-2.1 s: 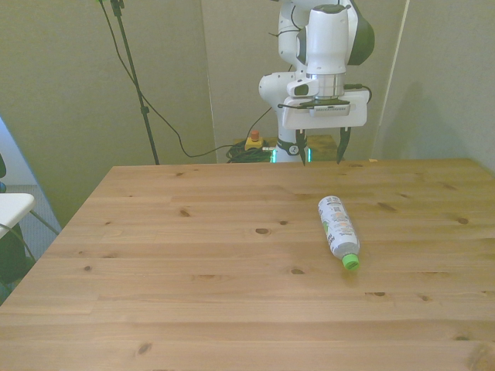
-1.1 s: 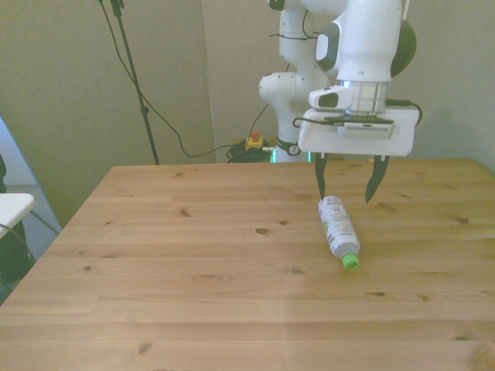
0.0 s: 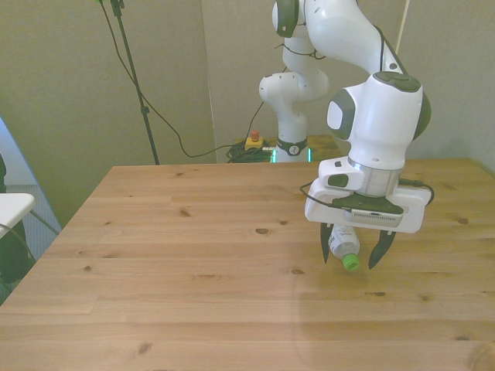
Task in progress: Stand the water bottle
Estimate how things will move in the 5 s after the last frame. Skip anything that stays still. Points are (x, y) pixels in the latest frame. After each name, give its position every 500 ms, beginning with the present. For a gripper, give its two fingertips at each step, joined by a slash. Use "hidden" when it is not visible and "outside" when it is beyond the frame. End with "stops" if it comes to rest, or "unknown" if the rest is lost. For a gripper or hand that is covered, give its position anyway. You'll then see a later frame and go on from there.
white plastic bottle with green cap: (339, 230) (339, 230) (341, 230) (338, 229) (343, 222) (331, 207) (298, 208) (260, 223) (229, 236) (243, 257) (267, 281)
robot gripper: (326, 263)/(370, 268) (323, 265)/(367, 271) (330, 267)/(359, 271) (335, 267)/(355, 271) (341, 256)/(362, 260) (321, 222)/(345, 228) (281, 203)/(304, 213) (239, 203)/(259, 215) (202, 207)/(221, 222) (221, 228)/(243, 246) (253, 253)/(281, 274)

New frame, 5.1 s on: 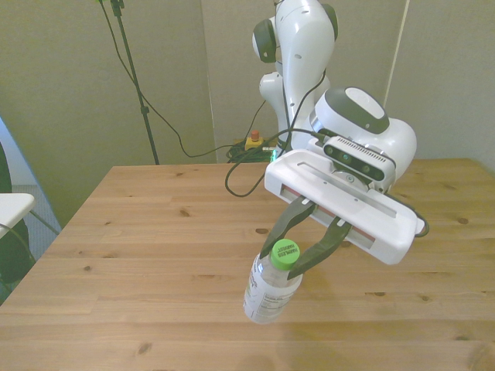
white plastic bottle with green cap: (271, 285) (254, 296) (250, 295) (247, 291) (243, 281) (240, 281) stops
robot gripper: (260, 258)/(288, 279) (239, 273)/(263, 293) (235, 274)/(257, 293) (231, 264)/(261, 287) (224, 245)/(267, 275) (243, 212)/(294, 237) (262, 179)/(319, 199) (275, 170)/(331, 187) (287, 175)/(340, 188) (311, 180)/(363, 189) (323, 175)/(370, 181)

